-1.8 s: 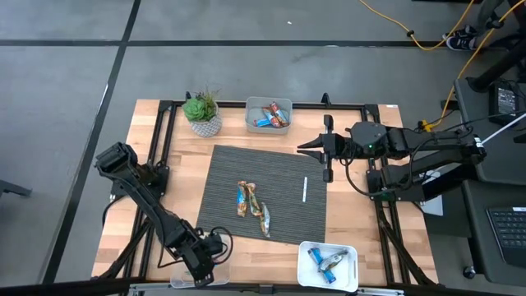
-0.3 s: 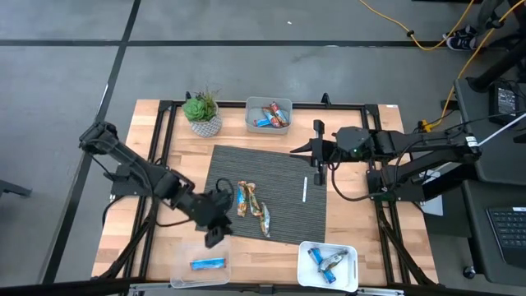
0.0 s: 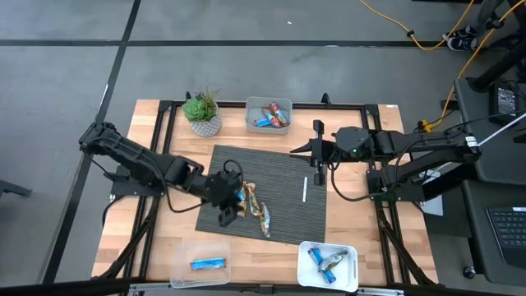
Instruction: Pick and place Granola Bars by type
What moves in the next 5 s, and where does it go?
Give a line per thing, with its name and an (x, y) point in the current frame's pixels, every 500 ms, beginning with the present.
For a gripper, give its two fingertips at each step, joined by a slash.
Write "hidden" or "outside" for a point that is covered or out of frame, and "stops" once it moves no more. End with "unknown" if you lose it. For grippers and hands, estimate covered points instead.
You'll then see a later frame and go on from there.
robot's left gripper: (243, 201)/(245, 208) (244, 177)/(248, 183) (238, 186)/(244, 193) (241, 189)/(248, 199) (241, 192)/(249, 202) (241, 193)/(248, 202) (241, 193)/(248, 202) (236, 197)/(243, 206) (230, 204)/(237, 214) (217, 236)/(220, 249) (208, 255)/(211, 269)

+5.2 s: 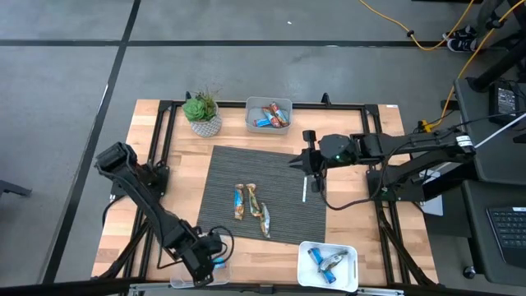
blue granola bar: (207, 264) (207, 264) hidden hidden (219, 234) (237, 189) (246, 144) (254, 116) (261, 107) (261, 108) (261, 112)
robot's left gripper: (207, 257)/(210, 272) (206, 256)/(208, 270) (204, 265)/(204, 268) (208, 267)/(208, 268) (211, 240)/(211, 240) (232, 189)/(232, 190) (238, 144)/(238, 145) (252, 114)/(252, 114) (262, 107)/(262, 107) (261, 110)/(261, 110) (261, 103)/(263, 107)
robot's right gripper: (289, 166)/(289, 164) (287, 167)/(286, 164) (287, 167)/(286, 164) (287, 167)/(286, 164) (287, 167)/(287, 164) (287, 160)/(287, 157) (287, 150)/(287, 147) stops

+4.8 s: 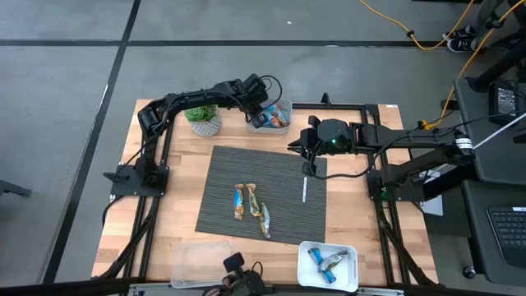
gold and blue granola bar: (239, 201) (239, 201) (239, 201) (239, 201) (239, 201) (239, 201) (239, 202) (238, 202) (237, 200) (236, 197) (224, 213)
robot's left gripper: (260, 109)/(261, 111) (264, 100)/(268, 107) (260, 133)/(263, 139) (248, 164)/(252, 170) (238, 182)/(244, 188) (235, 188)/(245, 196) (236, 191)/(246, 199) (236, 192)/(246, 198) (243, 198)/(244, 198) (245, 188)/(245, 188) (236, 203)/(237, 203)
robot's right gripper: (288, 149)/(288, 146) (288, 149)/(289, 146) (289, 149)/(289, 147) (288, 154)/(288, 151) (288, 158)/(288, 156) (288, 158)/(288, 156) (288, 158)/(288, 155) (288, 158)/(288, 156) (293, 158)/(293, 155) (322, 159)/(322, 156) (334, 166)/(334, 163)

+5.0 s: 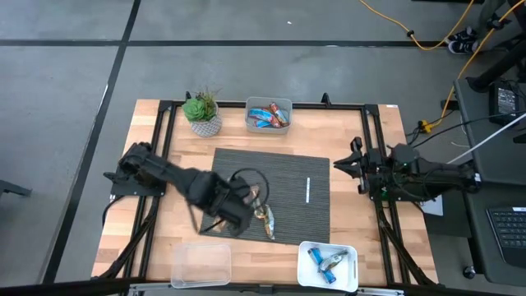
gold and blue granola bar: (223, 215) hidden hidden hidden hidden hidden hidden hidden (211, 257) stops
robot's left gripper: (235, 206)/(235, 206) (212, 244)/(212, 244) (207, 261)/(207, 261) (210, 261)/(211, 261) (217, 254)/(217, 254) (216, 256)/(218, 264) (235, 227)/(238, 238) (253, 183)/(259, 192) (260, 183)/(266, 191) (256, 188)/(266, 197) (250, 194)/(261, 204)

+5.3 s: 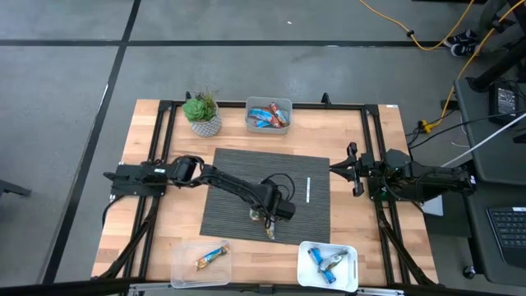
gold and blue granola bar: (256, 204) (255, 207) (256, 197) (261, 167) (255, 161) (247, 167) (239, 178) (227, 210) (210, 228) (195, 245) hidden
robot's left gripper: (252, 197)/(263, 205) (257, 202)/(259, 203) (261, 190)/(262, 191) (269, 167)/(270, 167) (267, 160)/(267, 161) (261, 160)/(261, 161) (249, 174)/(249, 175) (236, 211)/(237, 212) (215, 226)/(215, 227) (197, 246)/(198, 246) (199, 262)/(199, 263)

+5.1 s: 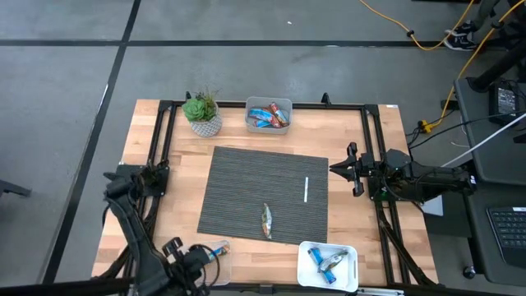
robot's left gripper: (198, 264)/(199, 265) (201, 264)/(201, 264) (207, 258)/(207, 261) (214, 247)/(216, 256) (243, 203)/(247, 212) (259, 184)/(265, 190) (267, 197)/(273, 202) (268, 206)/(277, 214) (267, 211)/(277, 218) (263, 204)/(273, 212) (263, 205)/(273, 212)

